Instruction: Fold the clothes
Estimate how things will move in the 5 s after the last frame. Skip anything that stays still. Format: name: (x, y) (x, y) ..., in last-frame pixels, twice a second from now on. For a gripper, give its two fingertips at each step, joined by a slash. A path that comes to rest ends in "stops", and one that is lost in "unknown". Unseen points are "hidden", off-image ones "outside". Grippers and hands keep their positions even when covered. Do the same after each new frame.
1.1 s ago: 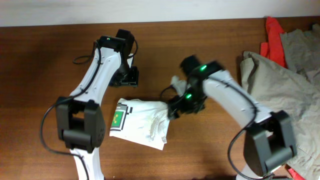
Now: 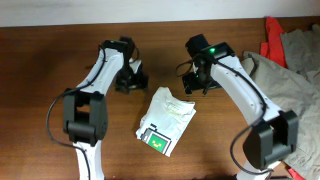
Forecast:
folded white T-shirt with green print: (166, 122) (164, 122) (134, 112) (62, 86) (46, 80) stops
robot's left gripper: (130, 93)/(149, 92) (161, 99)/(172, 98) (104, 81)/(104, 81) (26, 68)/(28, 66) (17, 49)/(42, 37) (80, 83)/(109, 82) (67, 131)/(99, 129) (69, 140)/(100, 138) (69, 140)/(100, 138) (69, 140)/(100, 138) (67, 134)/(97, 128)
robot's right gripper: (189, 90)/(212, 85) (192, 91)/(215, 86) (202, 88)/(226, 85) (204, 88)/(228, 85) (193, 73)/(218, 72) (228, 74)/(254, 79) (241, 114)/(271, 118) (241, 111)/(271, 113) (226, 107)/(253, 104) (222, 110)/(248, 107) (222, 110)/(248, 107)

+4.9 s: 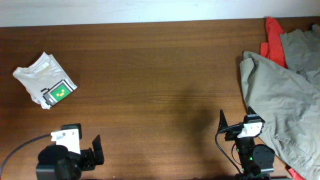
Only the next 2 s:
robot's left gripper: (67, 139)/(98, 136) (73, 112)/(101, 109) (76, 116)/(103, 113) stops

